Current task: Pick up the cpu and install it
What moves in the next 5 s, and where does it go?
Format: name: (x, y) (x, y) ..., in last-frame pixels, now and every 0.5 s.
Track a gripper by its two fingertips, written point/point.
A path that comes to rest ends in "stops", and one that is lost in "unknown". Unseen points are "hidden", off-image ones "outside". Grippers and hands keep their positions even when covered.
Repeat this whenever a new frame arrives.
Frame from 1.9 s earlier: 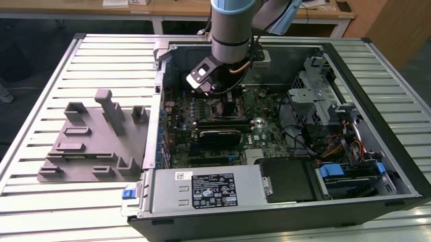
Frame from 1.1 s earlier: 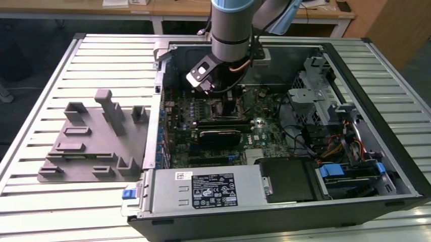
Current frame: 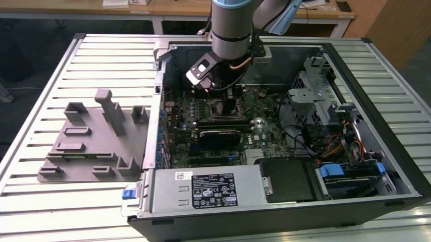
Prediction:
gripper: (226, 116)/(224, 101) (225, 114)/(224, 104) (225, 112)/(224, 106) (225, 110)/(225, 109) stops

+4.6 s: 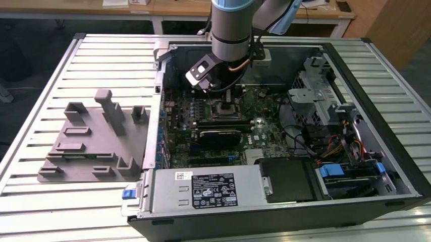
gripper: (225, 111)/(225, 111) (225, 110)/(225, 110) (225, 108)/(225, 107) (226, 104)/(226, 104) (226, 101)/(226, 100) (227, 99)/(227, 99) stops

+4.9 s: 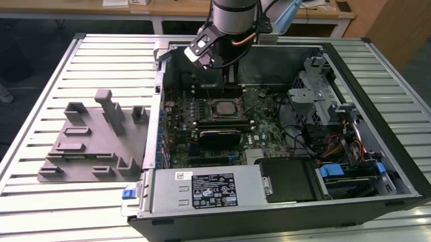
gripper: (227, 96)/(227, 95) (229, 96)/(229, 95) (232, 96)/(232, 95) (237, 95)/(237, 95) (241, 95)/(241, 95) (246, 95)/(246, 95) (252, 95)/(252, 95) (258, 95)/(258, 95) (262, 95)/(262, 95) (263, 97)/(263, 96) (262, 99)/(262, 99)

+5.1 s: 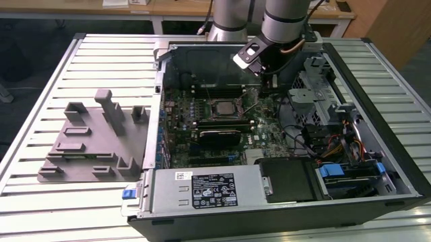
metal CPU socket retention frame: (248, 102) (248, 102) (248, 102) (247, 102) (245, 101) (242, 100) (238, 101) (235, 103) (231, 105) (228, 107) (226, 108)
gripper: (262, 99)/(262, 99) (262, 99)/(262, 99) (262, 100)/(262, 99) (259, 100)/(259, 99) (255, 100)/(255, 100) (250, 100)/(250, 100) (244, 100)/(244, 100) (239, 100)/(239, 100) (233, 100)/(233, 100) (228, 100)/(228, 100) (225, 101)/(225, 101)

